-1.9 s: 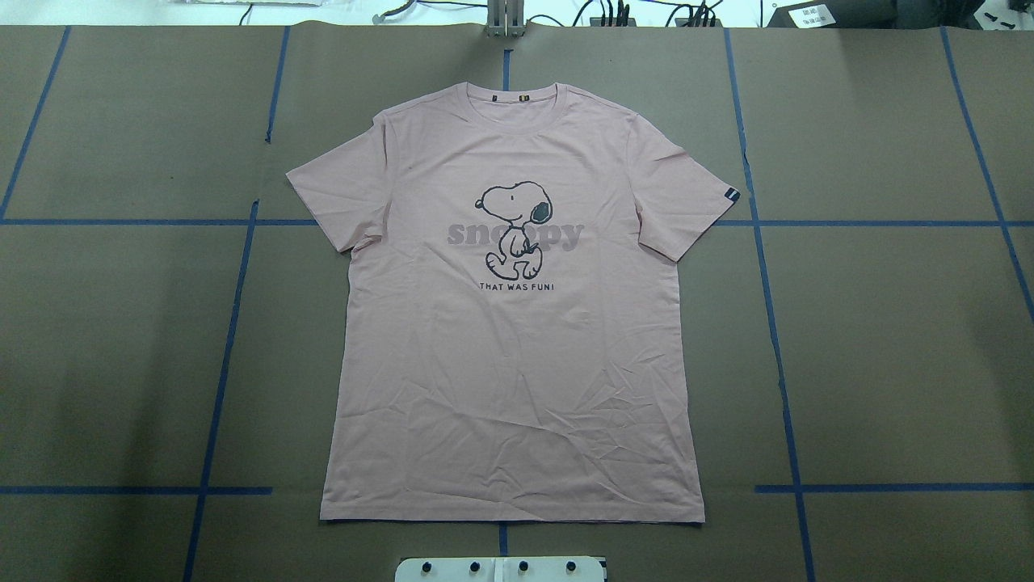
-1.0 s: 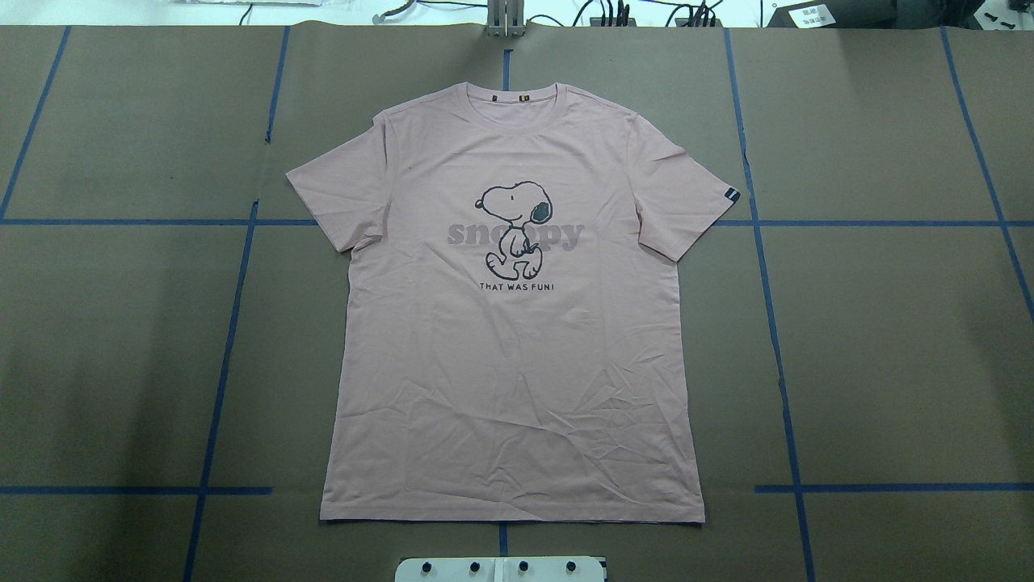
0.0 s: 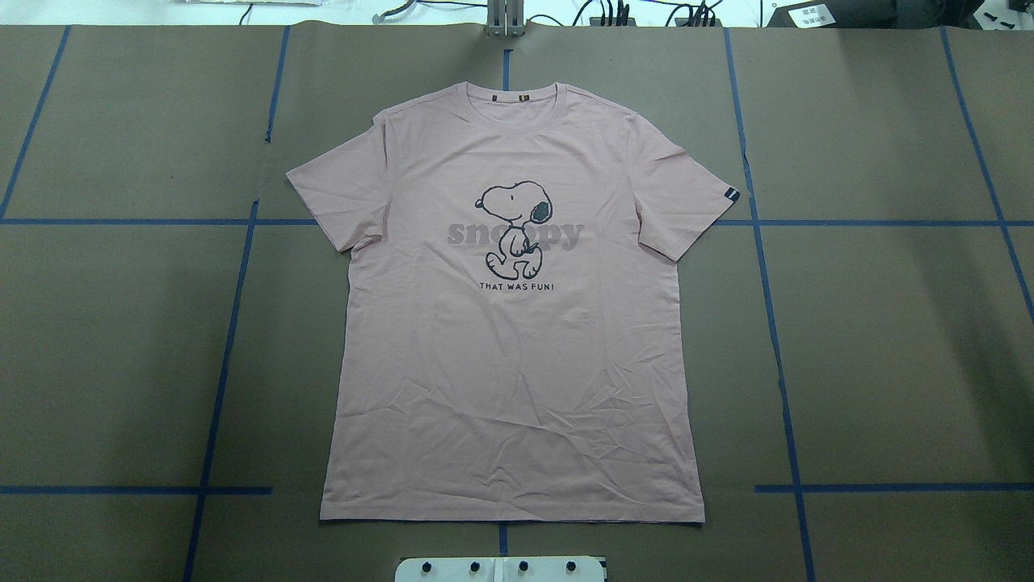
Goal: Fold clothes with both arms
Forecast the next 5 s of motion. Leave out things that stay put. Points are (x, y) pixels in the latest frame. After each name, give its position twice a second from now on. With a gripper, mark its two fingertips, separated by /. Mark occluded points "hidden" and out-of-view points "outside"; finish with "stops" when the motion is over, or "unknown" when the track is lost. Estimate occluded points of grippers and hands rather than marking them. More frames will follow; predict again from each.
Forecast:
robot's left gripper: outside outside (14, 50)/(54, 88) (19, 52)/(58, 90) (20, 52)/(59, 90) (19, 54)/(58, 91) (17, 57)/(56, 94) (15, 61)/(53, 99) stops
robot's right gripper: outside (1012, 105)/outside (850, 110)/(908, 111) (754, 156)/(802, 162) (734, 182)/(775, 187) (720, 182)/(754, 185) (715, 189)/(746, 192) (720, 190)/(731, 191) (711, 179)/(712, 180) (633, 162)/(634, 163) (606, 165)/(609, 166)

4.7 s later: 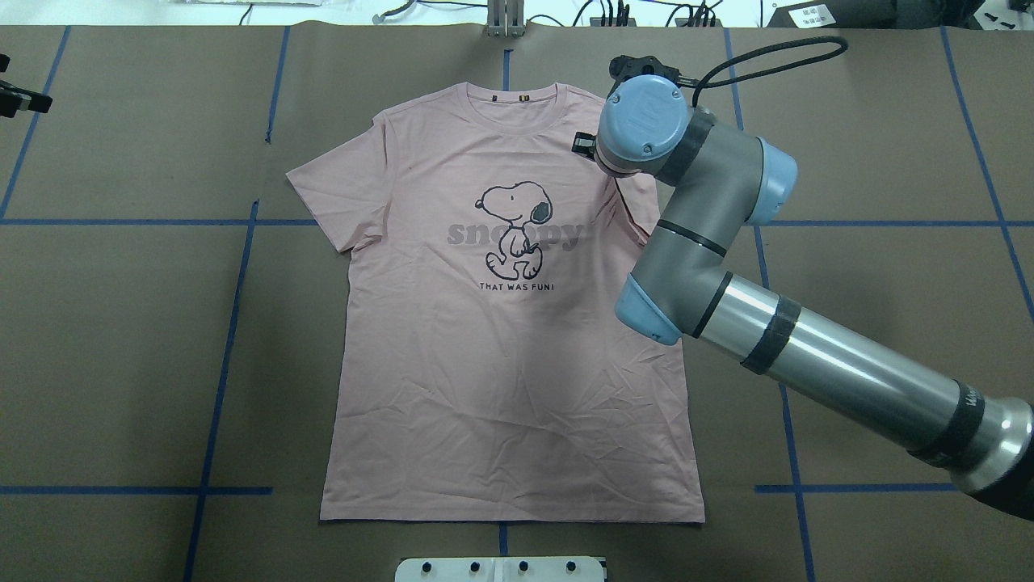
robot's left gripper: (12, 66)/(50, 104) (11, 66)/(49, 105) (46, 79)/(87, 109) (168, 126)/(200, 136) (261, 164)/(288, 165) (282, 169)/(309, 170) (288, 169)/(313, 169) (300, 170)/(301, 170) (329, 151)/(330, 151) (395, 153)/(395, 153) (414, 158)/(419, 158)
robot's right gripper: (612, 163)/(614, 163) (596, 162)/(618, 167) (608, 136)/(665, 142) (728, 147)/(789, 143) (787, 172)/(845, 165) stops

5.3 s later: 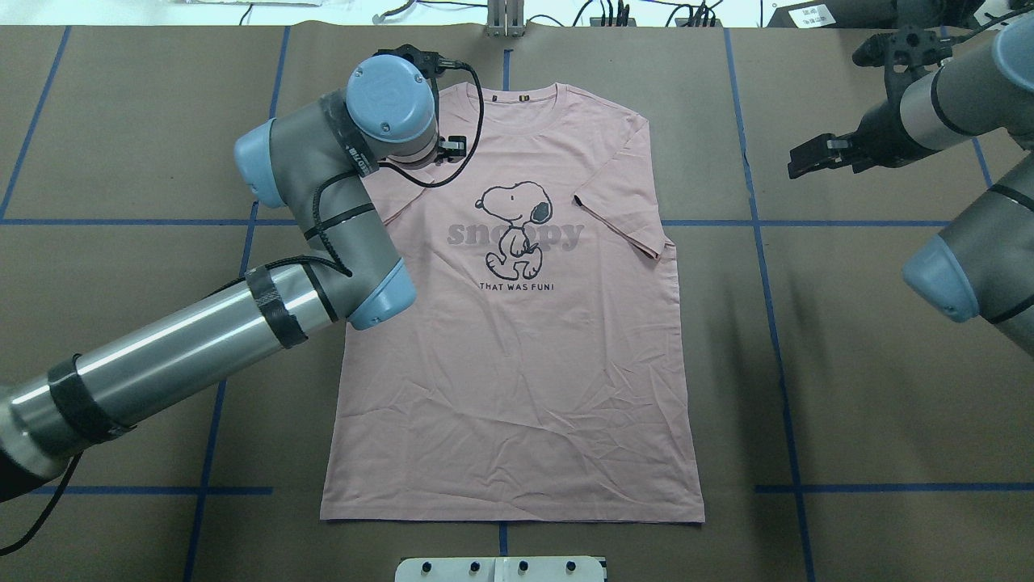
robot's left gripper: (408, 158)/(435, 159) (370, 181)/(431, 186) (333, 253)/(396, 259) (314, 367)/(376, 369) (321, 464)/(366, 460) (305, 480)/(349, 477) (310, 493)/(347, 492) (317, 501)/(346, 500) (327, 507)/(340, 506) (333, 507)/(338, 507) (337, 507)/(338, 507)
robot's right gripper: (789, 173)/(848, 168) (748, 199)/(808, 202) (700, 323)/(765, 334) (668, 421)/(734, 436) (669, 439)/(735, 453) (669, 438)/(735, 453) (670, 439)/(736, 453) (671, 440)/(737, 453) (672, 440)/(739, 454) (673, 441)/(740, 455) (672, 458)/(737, 469)

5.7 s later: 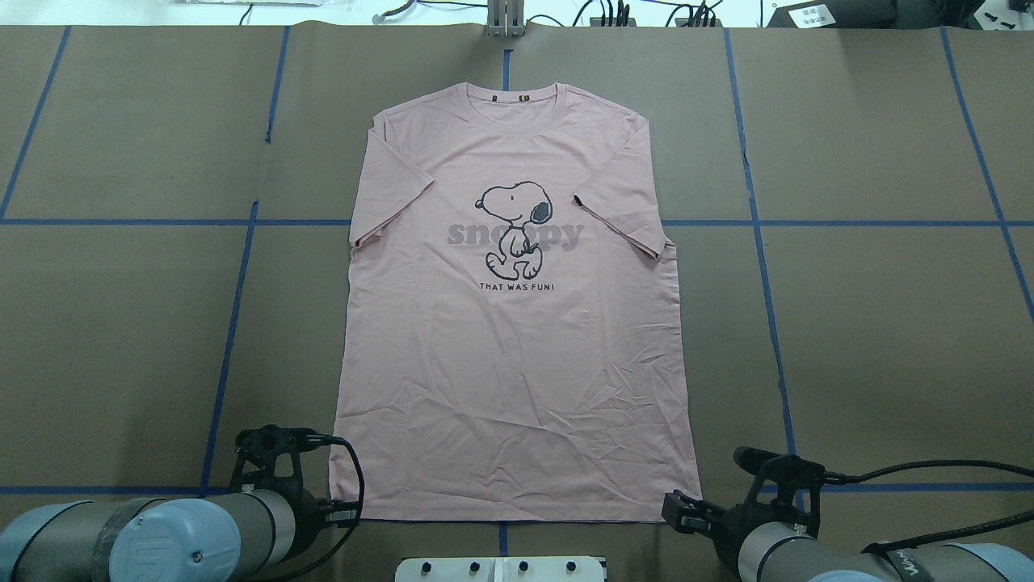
pink Snoopy T-shirt: (512, 310) (512, 310) (512, 310) (512, 310) (512, 310) (512, 313) (507, 332) (502, 352) (492, 381) (487, 371) (486, 337)
robot's left gripper: (337, 505)/(338, 505) (337, 506)/(338, 506) (337, 505)/(339, 505) (338, 505)/(339, 505) (338, 504)/(340, 504) (338, 504)/(340, 504) (339, 503)/(340, 503) (336, 507)/(338, 507) (291, 547)/(293, 547) (330, 473)/(331, 473) (330, 336)/(331, 336)
robot's right gripper: (675, 497)/(732, 510) (683, 515)/(731, 530) (689, 518)/(722, 528) (685, 516)/(716, 526) (686, 515)/(714, 524) (696, 518)/(702, 520) (700, 514)/(700, 514) (703, 508)/(703, 508) (711, 532)/(711, 532) (693, 478)/(693, 478) (642, 346)/(642, 346)

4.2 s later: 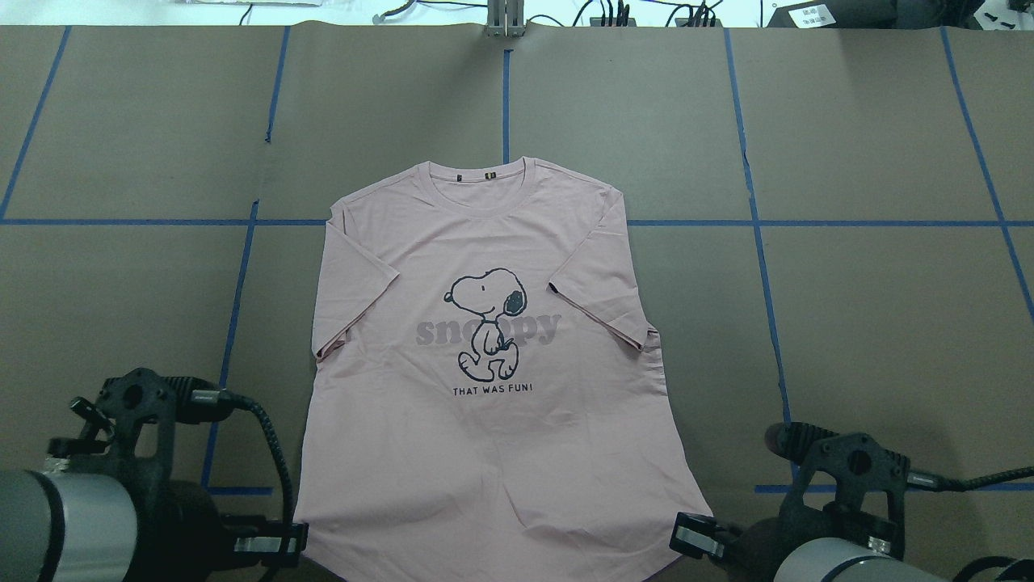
pink Snoopy T-shirt: (488, 390) (486, 358) (486, 321) (485, 291) (481, 281) stops
robot's left gripper: (299, 534)/(300, 534) (343, 416)/(345, 416) (311, 287)/(312, 288) (314, 220)/(315, 220) (312, 176)/(313, 176) (298, 158)/(322, 165) (258, 179)/(313, 197) (263, 273)/(319, 285) (298, 339)/(347, 347) (311, 358)/(343, 364) (323, 363)/(324, 363)
robot's right gripper: (709, 528)/(709, 528) (668, 417)/(668, 417) (642, 309)/(642, 309) (654, 241)/(654, 241) (642, 202)/(643, 202) (629, 185)/(658, 192) (631, 187)/(688, 198) (644, 192)/(702, 203) stops

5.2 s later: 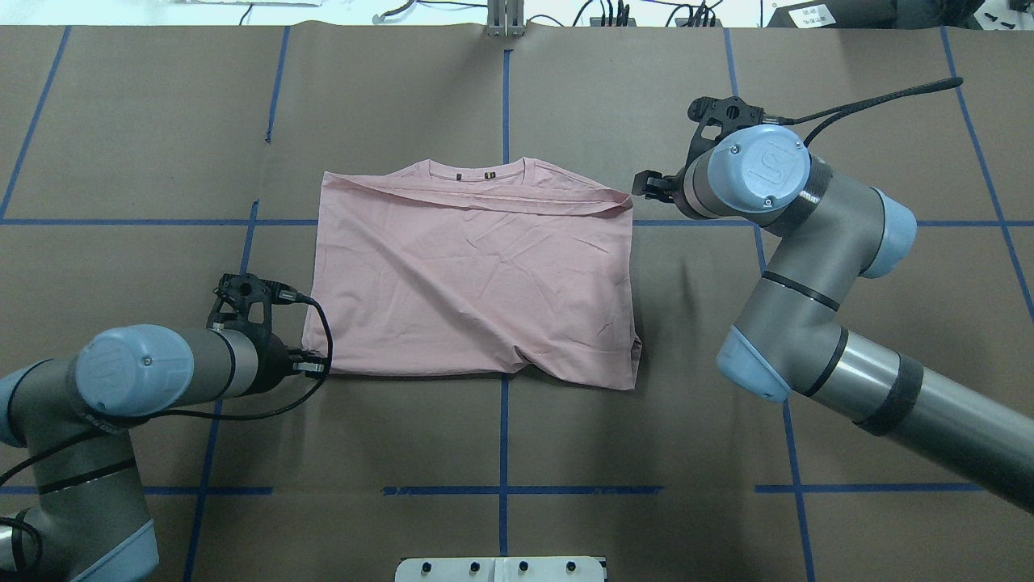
pink Snoopy T-shirt: (475, 275) (454, 262) (431, 233) (413, 206) (405, 203) stops
robot's left gripper: (316, 356)/(317, 357) (274, 275)/(275, 275) (283, 166)/(284, 166) (264, 97)/(265, 98) (244, 70)/(277, 85) (226, 64)/(278, 88) stops
robot's right gripper: (649, 194)/(707, 205) (647, 198)/(705, 209) (645, 202)/(702, 214) (642, 204)/(700, 215) (608, 204)/(662, 218) (530, 211)/(569, 227) (509, 221)/(537, 230) (512, 229)/(538, 236) (519, 233)/(532, 237) stops

